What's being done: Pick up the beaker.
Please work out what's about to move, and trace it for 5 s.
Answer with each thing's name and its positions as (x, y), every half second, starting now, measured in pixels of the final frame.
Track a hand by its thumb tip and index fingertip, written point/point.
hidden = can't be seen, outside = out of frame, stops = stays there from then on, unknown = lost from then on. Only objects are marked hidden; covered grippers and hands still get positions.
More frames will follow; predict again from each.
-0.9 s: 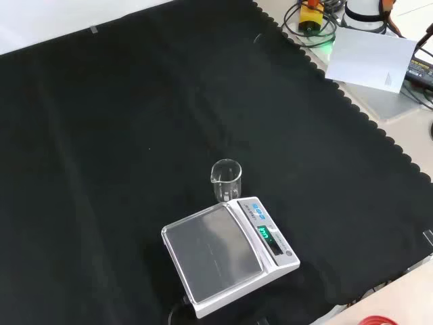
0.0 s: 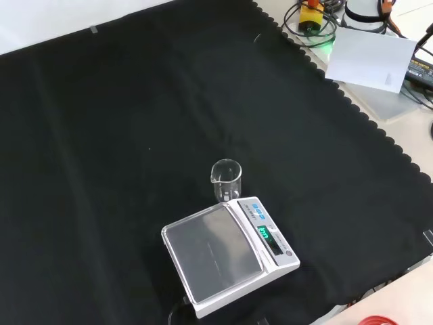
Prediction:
clear glass beaker: (227, 181) (227, 181) (227, 181) (227, 181) (227, 181) (227, 180) (228, 177) (229, 174) (230, 169) (229, 161) (230, 167)
white robot hand: outside (237, 45)/(174, 32) (269, 102)/(205, 107) (255, 129)/(194, 141) (249, 148)/(191, 166) (253, 155)/(197, 173) (252, 162)/(203, 172) (251, 169)/(209, 172) (250, 170)/(212, 168) (249, 163)/(211, 158) (251, 169)/(212, 165)

